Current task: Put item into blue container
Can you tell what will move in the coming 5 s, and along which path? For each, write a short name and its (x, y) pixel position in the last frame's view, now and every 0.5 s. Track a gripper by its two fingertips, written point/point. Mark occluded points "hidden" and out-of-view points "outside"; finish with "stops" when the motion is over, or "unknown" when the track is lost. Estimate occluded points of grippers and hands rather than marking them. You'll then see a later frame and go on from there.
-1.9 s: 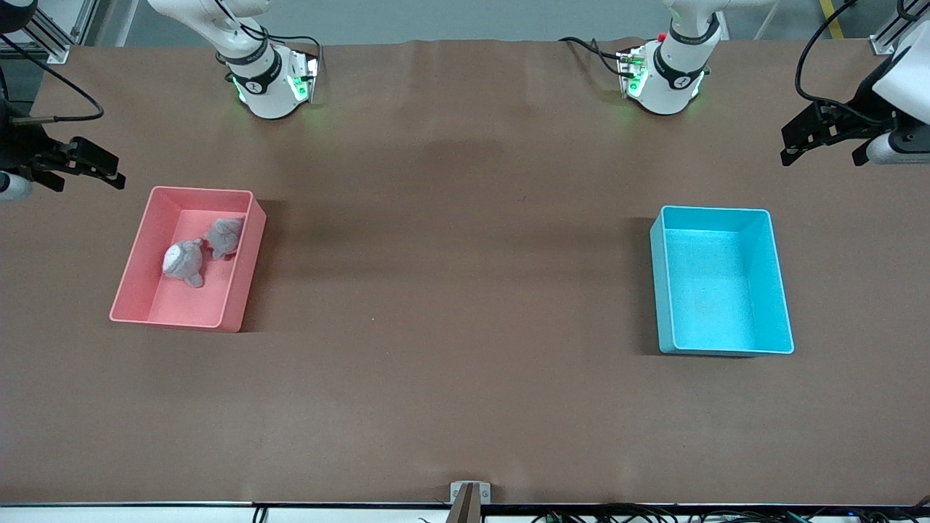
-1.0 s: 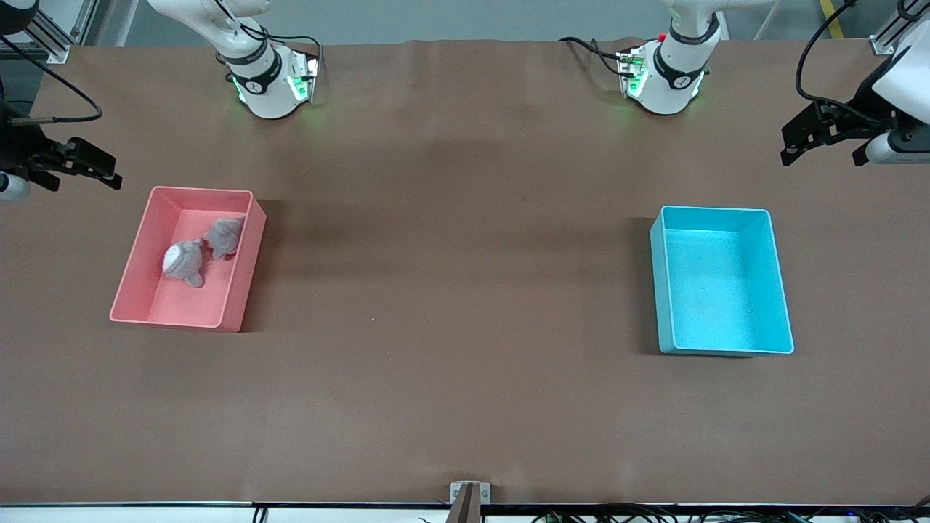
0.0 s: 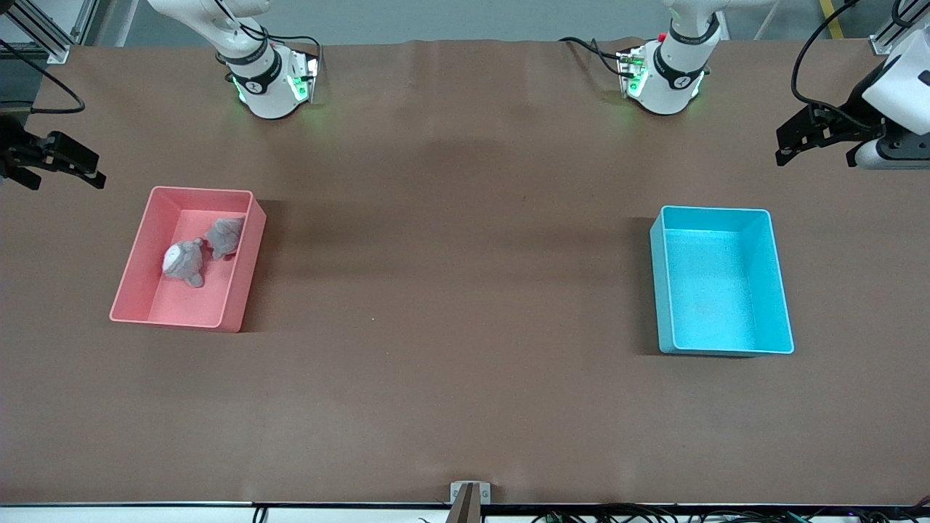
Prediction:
light grey plush toy: (183, 261) (183, 261) (183, 261) (183, 261) (183, 261) (183, 261) (183, 263) (166, 268) (239, 271) (362, 275) (436, 282)
robot's left gripper: (780, 161)/(845, 162) (775, 169)/(839, 170) (774, 175)/(837, 176) (773, 175)/(836, 176) (772, 183)/(834, 184) (780, 188)/(842, 187) (791, 189)/(853, 187) (791, 189)/(853, 187) (787, 190)/(848, 188) (764, 207)/(821, 207) (712, 226)/(765, 229)
robot's right gripper: (42, 185)/(102, 183) (51, 229)/(105, 231) (100, 260)/(145, 264) (146, 256)/(183, 261) (156, 255)/(191, 261) (166, 255)/(199, 262) (179, 257)/(194, 260) (150, 263)/(163, 266) (223, 267)/(233, 272) (367, 266)/(375, 273) (442, 276)/(448, 283)

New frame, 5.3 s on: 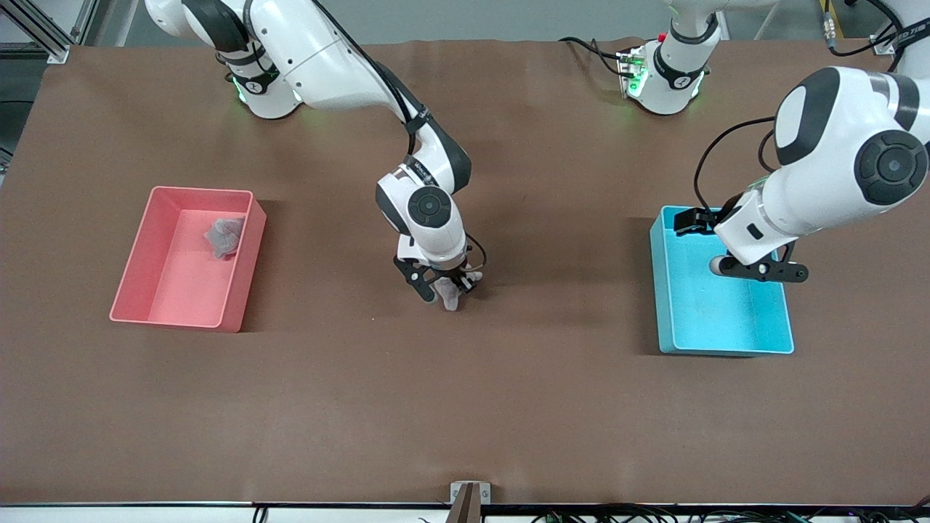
light grey plush toy: (453, 286) (456, 291) (459, 293) (459, 293) (459, 293) (460, 293) (460, 293) (482, 293) (525, 291) hidden hidden
robot's left gripper: (680, 232)/(729, 237) (626, 242)/(671, 248) (560, 258)/(604, 260) (501, 291)/(545, 296) (449, 291)/(487, 295) (441, 291)/(476, 294) (445, 292)/(469, 293) (461, 288)/(474, 289) (552, 285)/(568, 287) (694, 284)/(711, 286) (724, 285)/(735, 286)
robot's right gripper: (453, 278)/(459, 285) (452, 276)/(466, 292) (426, 283)/(453, 309) (311, 293)/(348, 316) (196, 280)/(235, 295) (175, 261)/(211, 270) (196, 241)/(229, 250) (206, 232)/(238, 241) (210, 227)/(242, 237) (219, 229)/(240, 235) (212, 239)/(222, 242)

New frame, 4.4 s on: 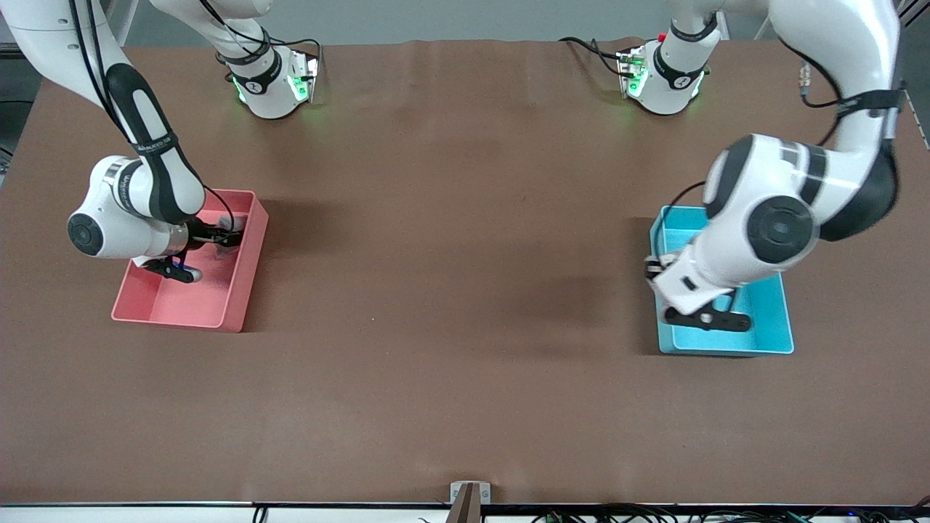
light grey plush toy: hidden hidden (706, 295) (701, 257) (690, 256) stops
darker grey plush toy: (225, 235) (214, 245) (202, 256) (290, 265) (411, 278) (461, 285) (464, 290) (464, 293) stops
robot's left gripper: (664, 282)/(680, 284) (727, 283)/(738, 284) (714, 284)/(748, 288) (733, 269)/(788, 274) (714, 253)/(769, 253) (628, 251)/(680, 248) (566, 266)/(611, 259) (517, 287)/(555, 272) (462, 297)/(494, 276) (453, 306)/(482, 286) (448, 299)/(469, 286)
robot's right gripper: (218, 228)/(241, 235) (219, 235)/(229, 239) (190, 251)/(197, 253) (288, 257)/(296, 262) (419, 272)/(425, 278) (466, 281)/(471, 286) (456, 281)/(473, 300) (414, 293)/(445, 318) (258, 310)/(302, 322) (120, 304)/(169, 305) (73, 282)/(125, 284)

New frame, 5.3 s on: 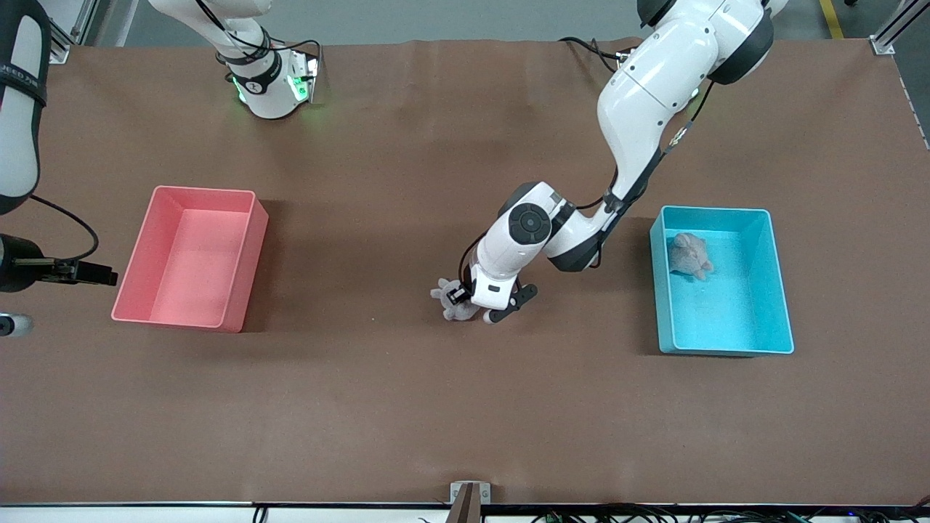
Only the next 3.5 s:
darker grey plush toy: (456, 299) (537, 292) (697, 277) (705, 302) (695, 299) stops
robot's left gripper: (456, 301)/(466, 294) (537, 291)/(545, 287) (707, 275)/(715, 273) (727, 278)/(758, 276) (807, 247)/(867, 242) (830, 173)/(902, 167) (808, 157)/(876, 151) (790, 168)/(853, 164)
robot's right gripper: (61, 276)/(114, 280) (62, 263)/(115, 266) (67, 252)/(121, 253) (64, 244)/(118, 246) (53, 240)/(107, 243) (49, 207)/(104, 208) (49, 194)/(105, 195) (55, 192)/(112, 190)

